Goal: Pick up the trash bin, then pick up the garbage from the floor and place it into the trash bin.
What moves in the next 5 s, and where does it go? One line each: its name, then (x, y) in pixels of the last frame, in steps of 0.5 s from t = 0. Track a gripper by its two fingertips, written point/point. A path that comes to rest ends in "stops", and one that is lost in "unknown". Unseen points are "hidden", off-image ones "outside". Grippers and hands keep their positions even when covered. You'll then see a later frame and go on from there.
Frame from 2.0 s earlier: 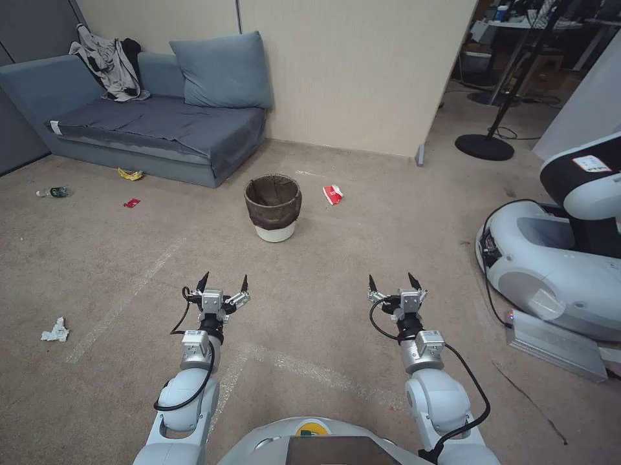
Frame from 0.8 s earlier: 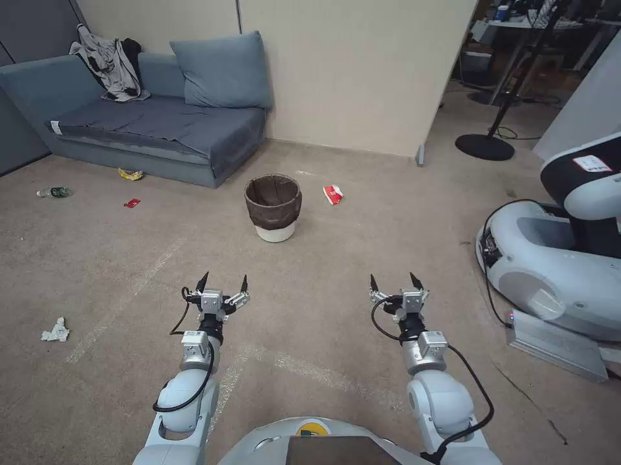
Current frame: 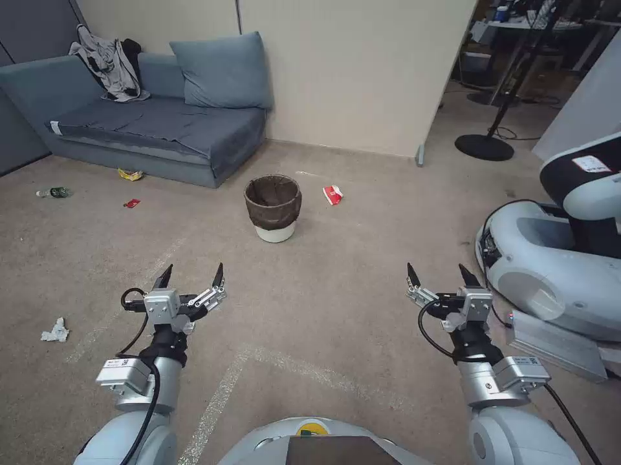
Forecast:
trash bin with dark liner: (274, 207) (274, 207) (271, 216) (270, 234) (267, 256) (263, 284) (259, 311) (257, 327) stops
crushed red and white paper cup: (333, 195) (333, 195) (334, 201) (337, 215) (340, 231) (343, 250) (346, 267) (347, 277) stops
robot's left gripper: (174, 267)/(222, 263) (171, 267)/(220, 263) (169, 268)/(218, 263) (168, 268)/(218, 263) (169, 268)/(218, 263) (169, 268)/(218, 262) (170, 267)/(218, 262) (172, 268)/(219, 264) (194, 295)/(236, 290) (207, 307)/(244, 303) (200, 314)/(237, 309)
robot's right gripper: (458, 267)/(409, 265) (454, 266)/(406, 265) (452, 267)/(405, 266) (452, 267)/(405, 266) (452, 267)/(405, 266) (449, 268)/(403, 267) (443, 268)/(397, 268) (440, 269)/(395, 268) (440, 273)/(396, 272) (439, 280)/(396, 279) (435, 285)/(393, 284)

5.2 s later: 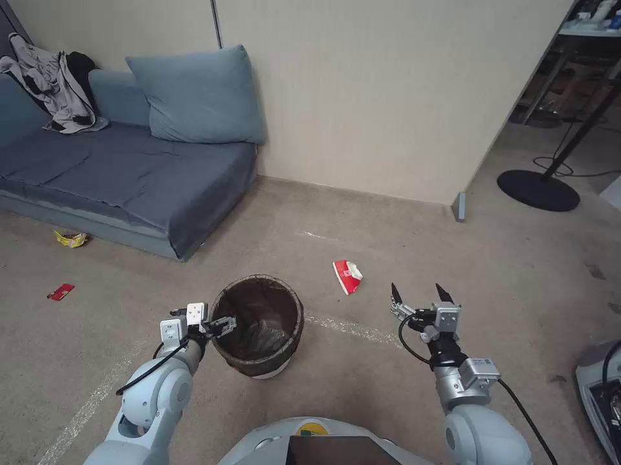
trash bin with dark liner: (257, 325) (257, 325) (257, 325) (257, 326) (257, 322) (255, 309) (246, 296) stops
crushed red and white paper cup: (347, 276) (347, 276) (347, 276) (347, 276) (347, 276) (347, 276) (347, 276) (348, 278) (349, 285) (351, 295) (352, 303)
robot's left gripper: (200, 315)/(237, 310) (202, 318)/(236, 313) (213, 318)/(229, 315) (221, 320)/(223, 320) (220, 316)/(221, 315) (214, 291)/(214, 291) (200, 279)/(200, 279) stops

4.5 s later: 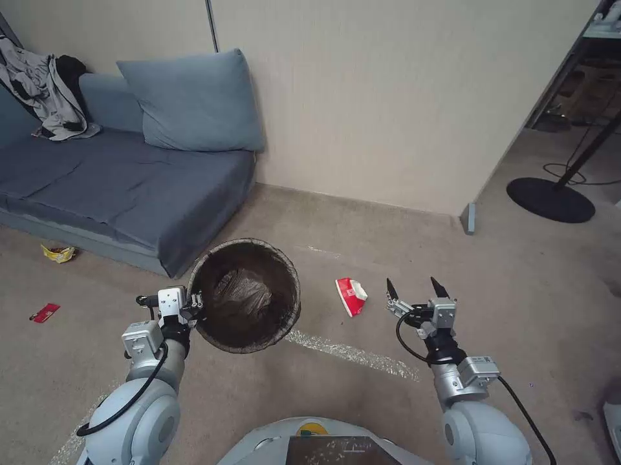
crushed red and white paper cup: (351, 295) (352, 303) (353, 310) stops
robot's right gripper: (430, 280)/(388, 281) (430, 280)/(388, 281) (428, 281)/(388, 282) (408, 277)/(375, 282) (388, 296)/(359, 304) (376, 301)/(349, 309) (364, 299)/(339, 307) (366, 305)/(341, 311) (364, 305)/(345, 310) (358, 307)/(353, 308) (358, 304)/(358, 304)

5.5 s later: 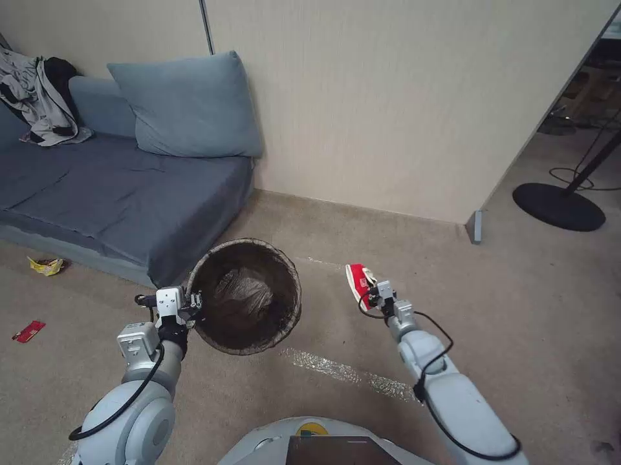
crushed red and white paper cup: (362, 286) (339, 277) (317, 268) (289, 264) (256, 280) (240, 291) (241, 304) (244, 310) stops
robot's right gripper: (367, 278)/(367, 278) (375, 254)/(375, 255) (351, 241)/(351, 241) (292, 251)/(291, 251) (259, 269)/(259, 269) (244, 279)/(244, 279) (247, 269)/(234, 287) (256, 252)/(229, 287) (292, 230)/(263, 263) (343, 227)/(313, 254) (388, 235)/(353, 251)

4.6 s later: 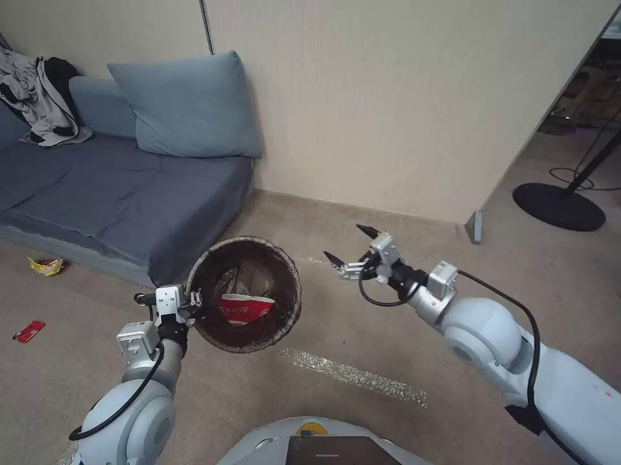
robot's right gripper: (354, 226)/(323, 252) (397, 237)/(361, 251) (435, 259)/(392, 267) (454, 279)/(408, 281) (457, 278)/(410, 279) (457, 278)/(410, 279) (456, 277)/(410, 278) (456, 277)/(410, 278) (458, 275)/(412, 276) stops

